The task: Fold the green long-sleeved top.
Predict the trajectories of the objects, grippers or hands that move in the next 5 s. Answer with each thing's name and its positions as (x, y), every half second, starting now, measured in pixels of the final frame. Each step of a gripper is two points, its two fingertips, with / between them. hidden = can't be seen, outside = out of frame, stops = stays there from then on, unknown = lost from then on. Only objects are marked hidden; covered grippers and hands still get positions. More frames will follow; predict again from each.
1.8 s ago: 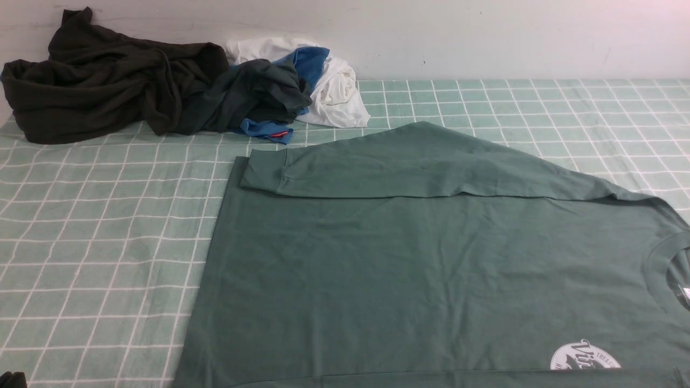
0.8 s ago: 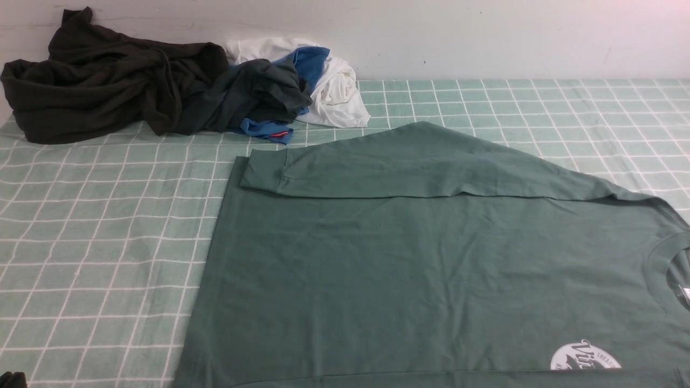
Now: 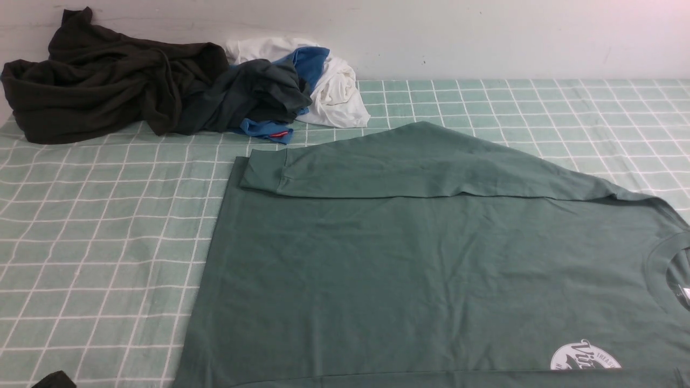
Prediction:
robot's left gripper: (65, 385)/(66, 385) (82, 364)/(82, 364) (108, 340)/(108, 340) (125, 384)/outside (211, 380)/outside outside (227, 357)/(228, 358) (265, 236)/(266, 237) (281, 205)/(282, 206) (271, 207)/(279, 217) (229, 149)/(259, 162)
robot's right gripper: outside outside outside (653, 359)/(653, 359) (657, 385)/(657, 385) (654, 380)/(654, 380) (641, 354)/(641, 354) (634, 339)/(634, 339) (668, 328)/(668, 328) (669, 323)/(669, 323) (648, 300)/(648, 300)

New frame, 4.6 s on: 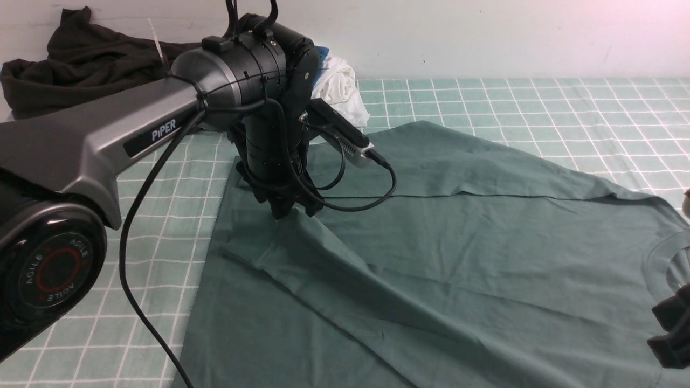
green long-sleeved top: (433, 277) (433, 277) (433, 277) (433, 277) (433, 276) (432, 275) (432, 281) (431, 287) stops
robot's left gripper: (267, 200)/(280, 214) (229, 153)/(259, 161) (240, 170)/(268, 175) (255, 178)/(264, 180) (267, 176)/(269, 176) (277, 129)/(279, 128) (219, 258)/(221, 258) (202, 365)/(209, 366) outside outside outside
robot's right gripper: (666, 318)/(666, 318) (639, 298)/(639, 298) (609, 231)/(609, 231) (603, 240)/(603, 240) (604, 237)/(604, 237) (643, 204)/(644, 204) (653, 200)/(653, 200) (636, 253)/(636, 253) (626, 356)/(626, 356) outside outside

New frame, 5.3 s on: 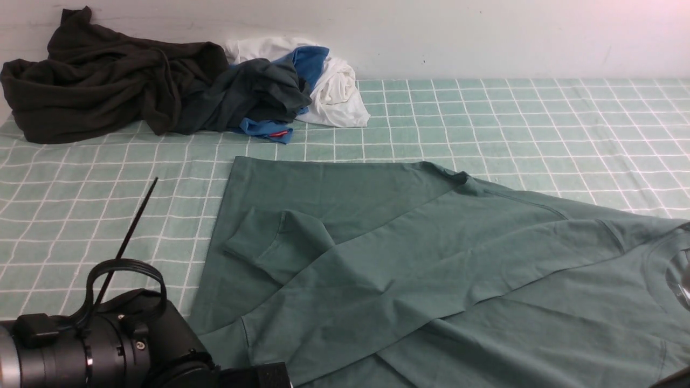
green long-sleeved top: (431, 291) (431, 291) (421, 296) (411, 302) (411, 302) (411, 302) (411, 302) (411, 302) (406, 293) (394, 269) (399, 237)
robot's left gripper: outside outside outside outside outside outside outside outside outside (156, 235)/(157, 237) (180, 168)/(181, 169)
robot's right gripper: outside outside outside outside outside outside outside outside outside (608, 246)/(608, 244) (554, 184)/(554, 183)

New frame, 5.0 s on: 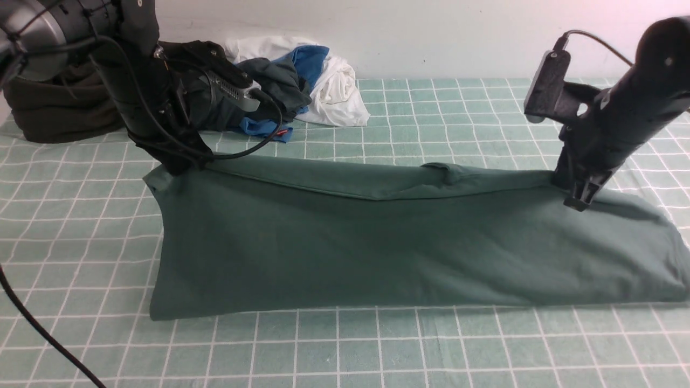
robot's left gripper: (179, 166)/(180, 168) (200, 178)/(202, 180) (155, 142)/(181, 153) (204, 167)/(208, 169) (217, 173)/(217, 173) (238, 178)/(238, 178) (226, 223)/(226, 223) (238, 242)/(238, 242) stops
robot's right gripper: (557, 184)/(557, 183) (523, 195)/(527, 189) (501, 185)/(520, 171) (424, 225)/(433, 218) (475, 167)/(485, 164) (562, 146)/(574, 141) (631, 151)/(640, 148) outside (651, 269)/outside (649, 267)/outside (642, 264)/outside

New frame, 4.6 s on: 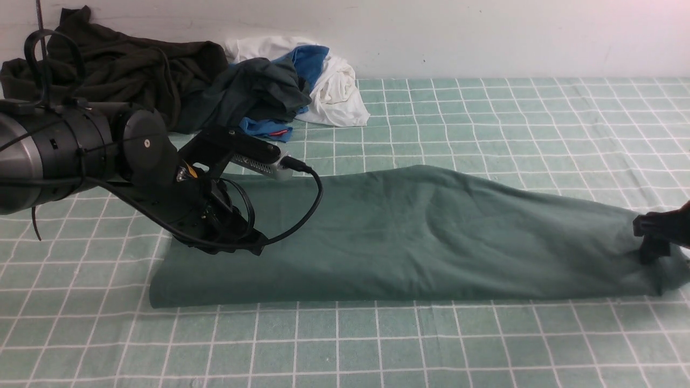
green long-sleeved top: (404, 239) (406, 239) (420, 235) (432, 228) (378, 230) (373, 238) (369, 244) stops
robot's left gripper: (236, 247)/(236, 247) (236, 247)/(236, 247) (230, 240)/(230, 240) (129, 124)/(129, 124) (47, 152)/(47, 152) (19, 245)/(19, 246) outside outside stops
robot's right gripper: (648, 261)/outside (641, 265)/(686, 273) outside (621, 40)/(624, 39) (306, 149)/(309, 148) (243, 199)/(276, 182) (335, 194)/(365, 170) (476, 150)/(501, 130) outside outside outside

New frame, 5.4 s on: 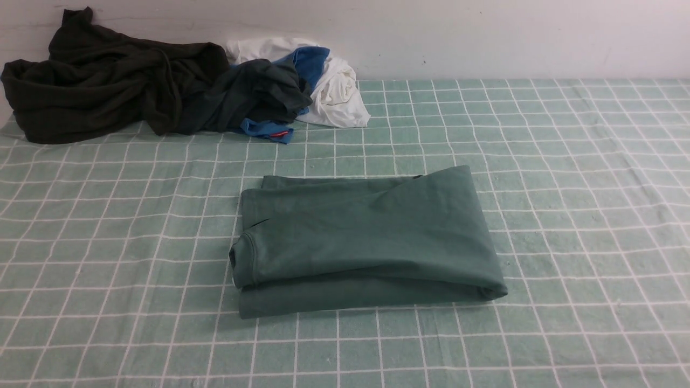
robot's left gripper: outside outside outside outside outside outside outside (15, 378)/(15, 378) (17, 383)/(17, 383) stops

